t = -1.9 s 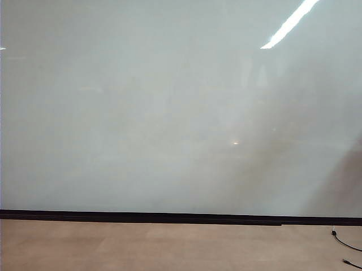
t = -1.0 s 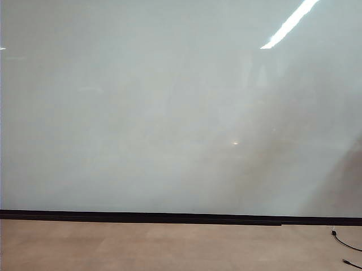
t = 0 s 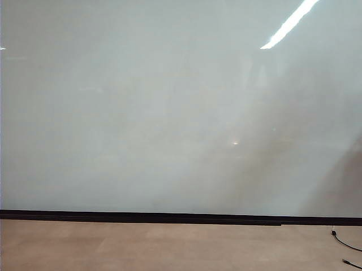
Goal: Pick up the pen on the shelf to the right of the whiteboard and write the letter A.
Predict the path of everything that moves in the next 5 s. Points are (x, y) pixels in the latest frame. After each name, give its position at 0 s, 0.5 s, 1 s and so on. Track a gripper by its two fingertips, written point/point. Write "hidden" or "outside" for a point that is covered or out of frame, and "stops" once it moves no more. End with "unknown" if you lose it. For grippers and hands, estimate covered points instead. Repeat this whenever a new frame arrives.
white marker pen with black tip: hidden hidden hidden hidden hidden hidden (273, 81) (207, 80) (193, 78) (195, 80) (196, 77)
robot's right gripper: outside outside outside outside outside outside (288, 67)/(292, 67) (206, 72)/(209, 72) (195, 69)/(198, 69) (199, 72)/(202, 71) (200, 69)/(203, 68)

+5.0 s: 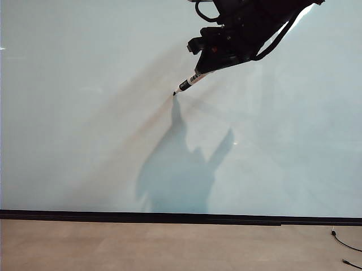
white marker pen with black tip: (196, 78) (203, 57) (211, 37) (217, 17) (212, 36) (212, 39) (215, 35) (216, 37) (216, 41) (215, 44) (216, 46)
robot's right gripper: (200, 69)/(203, 69) (209, 49)/(212, 48) (218, 25)/(222, 24) (222, 7)/(225, 7) (226, 35)/(229, 34) (206, 26)/(209, 26) (216, 35)/(220, 36) (220, 32)/(223, 33) (220, 32)/(223, 33) (218, 39)/(222, 40) (222, 42)/(225, 43)

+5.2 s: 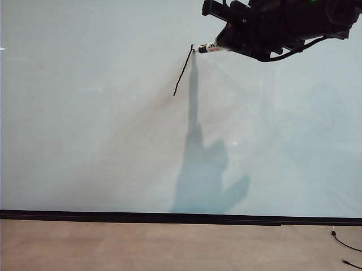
white marker pen with black tip: (216, 47) (217, 52) (222, 59) (234, 68) (240, 78) (245, 84) (228, 76) (209, 68) (207, 63) (214, 58) (223, 55)
robot's right gripper: (222, 42)/(226, 43) (223, 50)/(227, 52) (226, 54)/(230, 55) (237, 61)/(241, 62) (243, 72)/(247, 73) (249, 80)/(252, 81) (219, 62)/(222, 63) (209, 60)/(212, 60) (210, 58)/(213, 58) (219, 51)/(222, 51) (232, 46)/(235, 46)

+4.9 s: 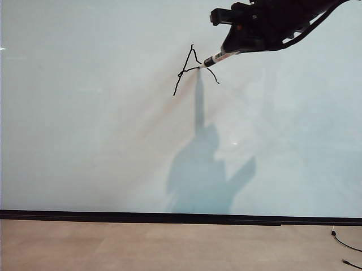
white marker pen with black tip: (222, 55) (228, 54) (252, 39) (323, 45) (352, 73) (356, 97) (357, 109) hidden hidden hidden hidden
robot's right gripper: (228, 47)/(232, 47) (234, 45)/(238, 45) (255, 25)/(259, 25) (337, 23)/(341, 23) outside outside outside outside outside outside unknown

